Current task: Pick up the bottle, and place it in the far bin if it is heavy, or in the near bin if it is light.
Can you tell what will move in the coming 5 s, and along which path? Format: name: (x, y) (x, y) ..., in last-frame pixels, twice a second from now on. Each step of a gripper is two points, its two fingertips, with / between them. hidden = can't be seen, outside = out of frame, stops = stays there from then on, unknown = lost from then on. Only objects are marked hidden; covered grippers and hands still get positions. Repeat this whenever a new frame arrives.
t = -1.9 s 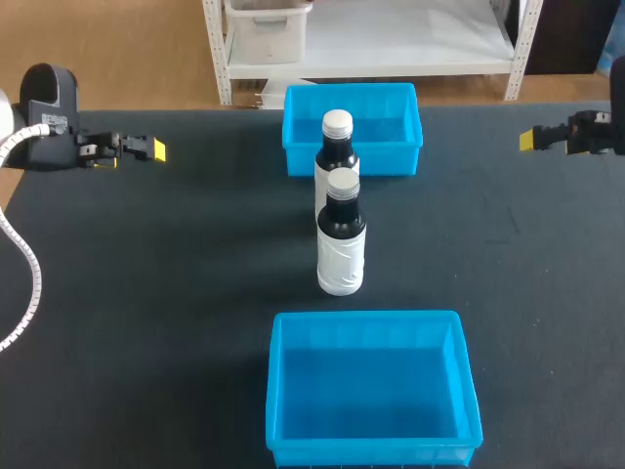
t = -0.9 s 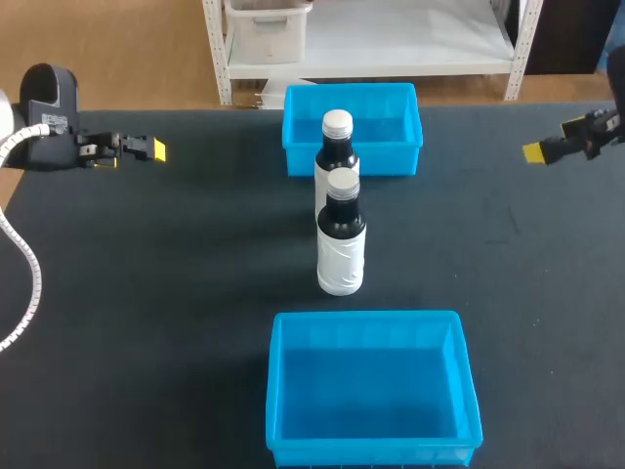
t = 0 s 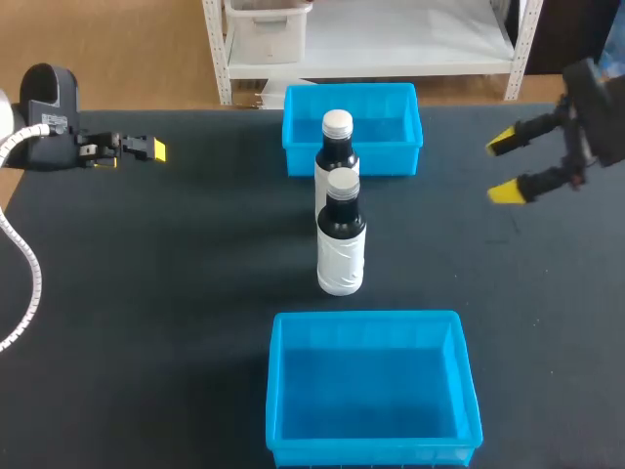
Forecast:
dark bottle with white label: (342, 235) (342, 235) (342, 235) (342, 235) (342, 235) (342, 235) (342, 235) (342, 234) (376, 222) (411, 209) (453, 202)
robot's right gripper: (494, 192)/(494, 150) (435, 212)/(429, 170) (392, 234)/(384, 189) (357, 232)/(351, 189) (339, 232)/(336, 189) (335, 227)/(334, 189) (331, 224)/(330, 192) (330, 216)/(329, 196) (356, 200)/(357, 179) (396, 189)/(399, 167) (440, 182)/(445, 160)

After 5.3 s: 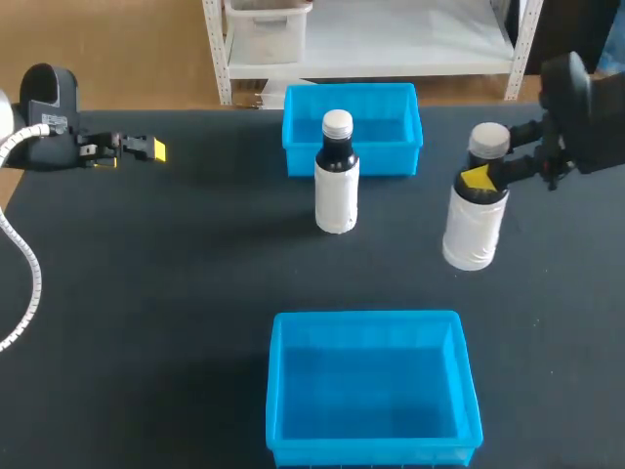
dark bottle with white label: (478, 199) (516, 175) (505, 131) (494, 88) (457, 58) (403, 52) (361, 63) (334, 79) (323, 94) (320, 100) (320, 101)
robot's right gripper: (465, 178)/(471, 157) (505, 153)/(512, 133) (521, 110)/(528, 91) (499, 65)/(506, 47) (446, 33)/(452, 16) (391, 28)/(397, 12) (348, 43)/(353, 29) (319, 58)/(324, 44) (308, 73)/(313, 59) (307, 81)/(314, 67) (305, 85)/(315, 66)

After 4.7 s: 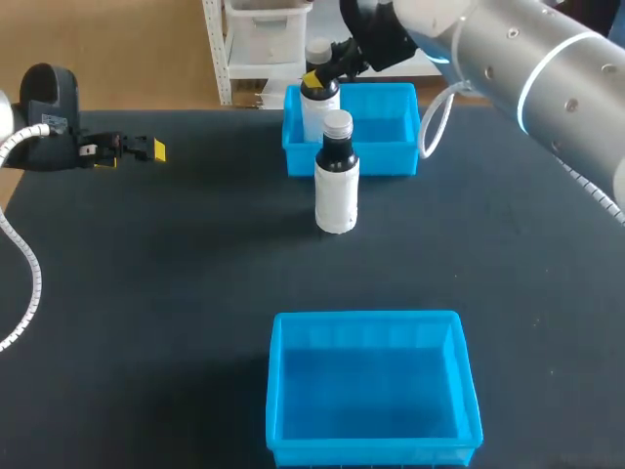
robot's right gripper: (306, 82)/(313, 68) (307, 86)/(323, 59) (359, 79)/(369, 55) (412, 93)/(410, 67) (409, 136)/(397, 106) (377, 153)/(372, 119) (353, 164)/(350, 126) (335, 166)/(330, 131) (329, 168)/(325, 134) (328, 157)/(325, 140) (332, 146)/(329, 129)

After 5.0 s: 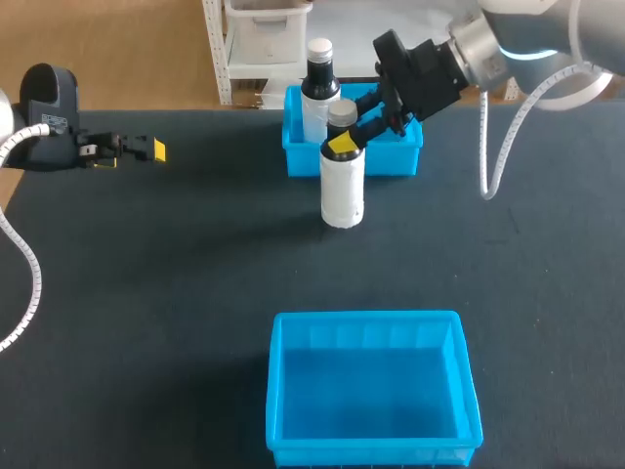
dark bottle with white label: (343, 166) (373, 144) (407, 126) (455, 120) (499, 117) (535, 123) (532, 143) (486, 176) (429, 211) (392, 251) (359, 292)
robot's right gripper: (332, 146)/(329, 129) (357, 116)/(355, 98) (400, 104)/(399, 86) (448, 97)/(449, 79) (494, 92)/(496, 75) (538, 96)/(540, 77) (531, 120)/(531, 98) (478, 153)/(479, 128) (416, 190)/(418, 162) (367, 232)/(367, 201) (333, 289)/(330, 257)

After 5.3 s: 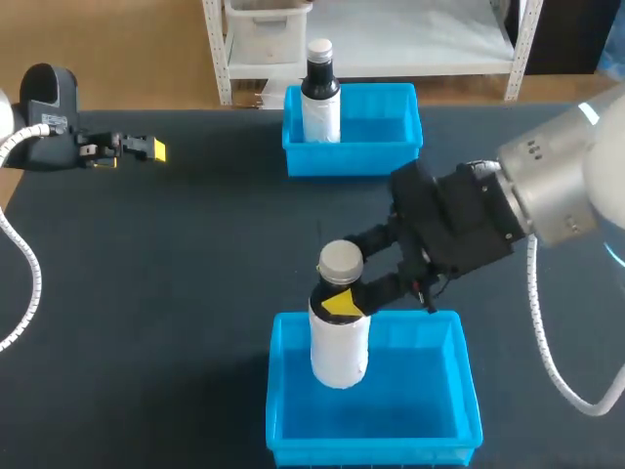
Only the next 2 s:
dark bottle with white label: (340, 317) (344, 332) (344, 334) stops
robot's right gripper: (326, 304)/(322, 273) (331, 319)/(325, 290) (332, 322)/(326, 293) (332, 334)/(322, 288) (351, 333)/(338, 273)

